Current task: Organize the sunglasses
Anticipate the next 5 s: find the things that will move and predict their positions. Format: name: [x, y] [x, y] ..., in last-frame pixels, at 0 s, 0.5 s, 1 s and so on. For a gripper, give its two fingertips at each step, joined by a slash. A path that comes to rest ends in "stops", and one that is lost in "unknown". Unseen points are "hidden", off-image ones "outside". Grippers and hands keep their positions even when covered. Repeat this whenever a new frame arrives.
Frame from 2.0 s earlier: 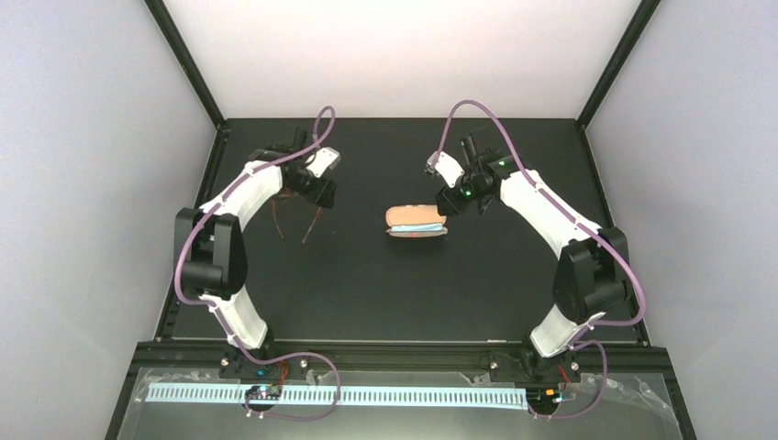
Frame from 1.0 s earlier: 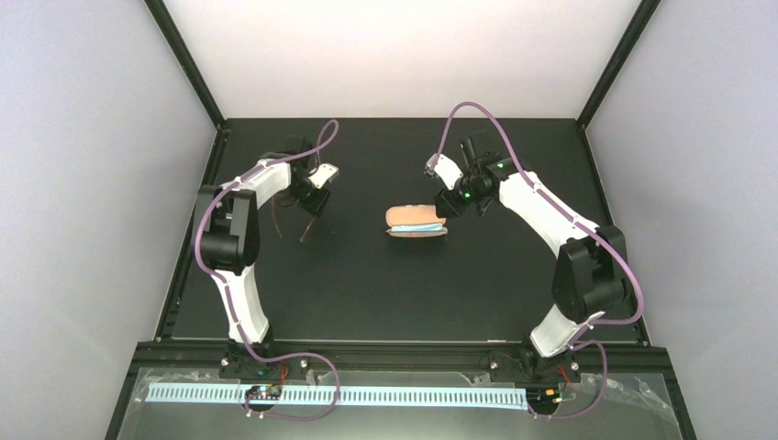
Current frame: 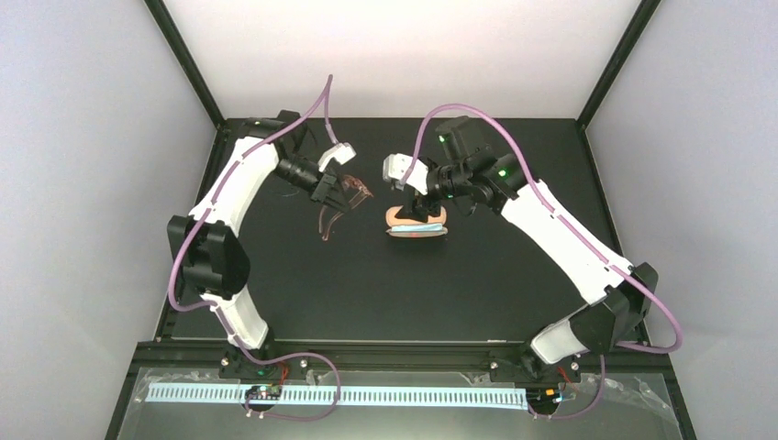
brown sunglasses: [345, 199] [366, 225] [371, 234] [373, 237] [374, 239] [378, 241] [382, 233] [386, 216] [390, 199] [393, 194] [396, 194]
left gripper: [342, 210]/[346, 207] [365, 228]/[368, 225] [368, 234]/[372, 230] [371, 237]/[374, 233] [373, 238]/[376, 235] [375, 238]/[379, 235] [374, 229]/[377, 225] [368, 210]/[370, 206] [361, 191]/[363, 186] [376, 197]/[374, 190] [381, 206]/[381, 200]
right gripper: [399, 212]/[410, 220] [381, 231]/[388, 241] [375, 239]/[382, 249] [376, 244]/[382, 253] [380, 248]/[385, 256] [388, 253]/[393, 259] [396, 244]/[399, 249] [403, 222]/[406, 226] [409, 199]/[412, 204] [411, 191]/[413, 196] [413, 190]/[416, 195]

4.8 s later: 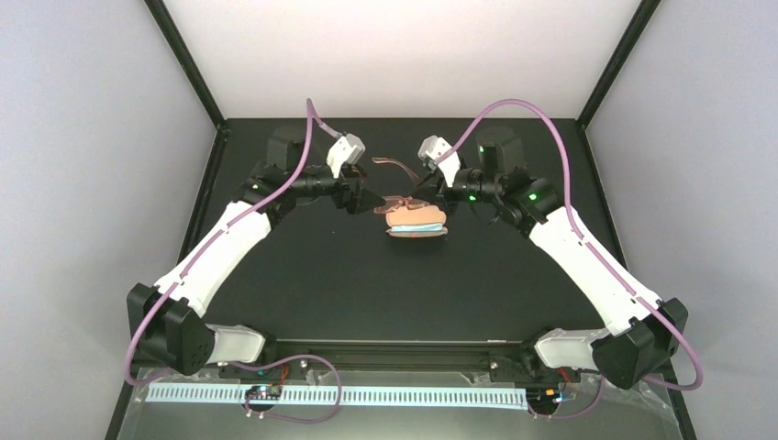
brown sunglasses: [395, 194] [396, 193] [399, 197] [401, 203] [401, 206] [399, 210] [399, 210] [400, 209] [403, 208] [407, 218] [405, 224]
left gripper: [385, 203]/[383, 197] [377, 209]/[378, 203] [394, 229]/[394, 222] [408, 237]/[406, 227] [409, 238]/[407, 227] [396, 239]/[394, 227] [395, 228]/[393, 218] [394, 217]/[393, 208] [394, 212]/[393, 205] [388, 238]/[390, 214] [390, 252]/[391, 226]
right gripper: [412, 191]/[415, 196] [415, 190]/[417, 194] [413, 190]/[416, 194] [414, 191]/[417, 197] [415, 195]/[417, 201] [413, 198]/[416, 203] [414, 198]/[417, 203] [415, 198]/[418, 203] [420, 198]/[422, 203] [425, 205]/[427, 212] [422, 210]/[425, 217]

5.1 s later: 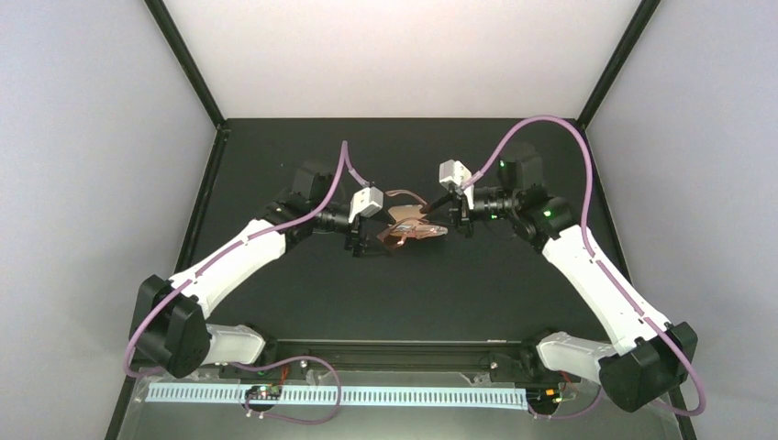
brown sunglasses: [405, 225] [407, 214] [409, 204] [412, 204] [413, 206] [413, 208] [413, 210] [413, 208] stops
left gripper: [391, 254]/[391, 228] [391, 239]/[395, 212] [396, 233]/[393, 205] [396, 227]/[394, 207] stops
right gripper: [421, 210]/[424, 218] [421, 203]/[422, 211] [424, 194]/[427, 201] [423, 193]/[427, 200] [424, 194]/[427, 202] [424, 196]/[427, 204] [435, 192]/[424, 216] [435, 179]/[423, 206] [441, 172]/[422, 195] [444, 178]/[428, 200] [441, 178]/[425, 199]

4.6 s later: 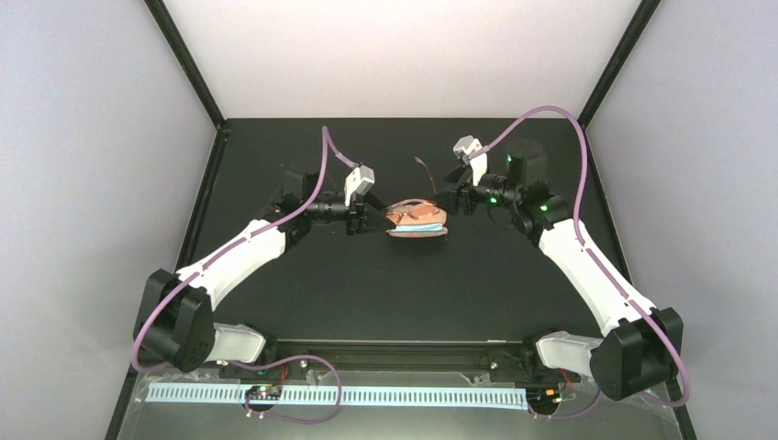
brown sunglasses: [413, 207] [412, 203] [411, 200] [411, 198] [411, 198] [414, 202] [415, 223] [416, 273] stops
left gripper: [395, 227]/[391, 213] [397, 224]/[393, 210] [400, 221]/[395, 207] [399, 220]/[394, 206] [400, 220]/[395, 207] [401, 221]/[396, 209] [399, 221]/[396, 211] [396, 220]/[394, 214] [386, 261]/[389, 254] [384, 276]/[391, 265] [387, 278]/[395, 267]
right gripper: [444, 179]/[428, 201] [441, 178]/[424, 198] [438, 178]/[420, 196] [439, 177]/[421, 195] [438, 174]/[419, 192] [440, 175]/[421, 193] [441, 180]/[422, 198] [444, 176]/[424, 196] [445, 219]/[441, 231] [450, 221]/[446, 232] [452, 221]/[447, 232]

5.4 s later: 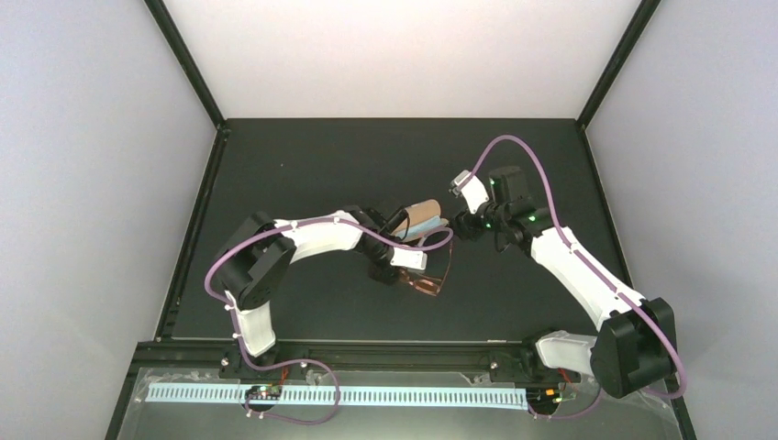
brown sunglasses: [419, 277] [418, 279] [417, 280] [418, 278] [422, 274] [422, 261] [418, 237] [420, 225] [419, 229] [421, 239] [421, 241]
left gripper: [390, 283]/[399, 272] [388, 282]/[396, 272] [387, 282]/[394, 273] [389, 283]/[396, 273] [391, 283]/[398, 273] [392, 274]/[398, 265] [392, 256]/[397, 246] stops
right gripper: [456, 219]/[452, 231] [454, 219]/[451, 229] [453, 219]/[450, 228] [454, 219]/[450, 228] [454, 218]/[451, 228] [455, 206]/[451, 216] [452, 190]/[449, 200] [445, 197]/[443, 209] [438, 200]/[436, 214] [434, 211]/[435, 225] [437, 212]/[436, 225]

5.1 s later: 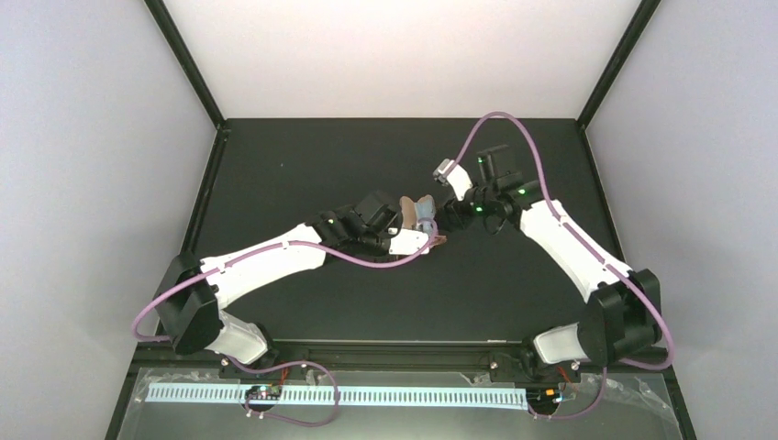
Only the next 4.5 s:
brown sunglasses: [421, 242] [422, 248] [424, 254] [424, 260] [424, 261] [416, 249] [412, 241] stops
right gripper: [438, 213]/[436, 225] [454, 220]/[442, 244] [451, 235]/[444, 261] [453, 238]/[444, 261] [451, 238]/[445, 258] [441, 229]/[440, 244] [434, 223]/[435, 234] [430, 221]/[432, 231] [430, 222]/[432, 231] [432, 228]/[434, 238]

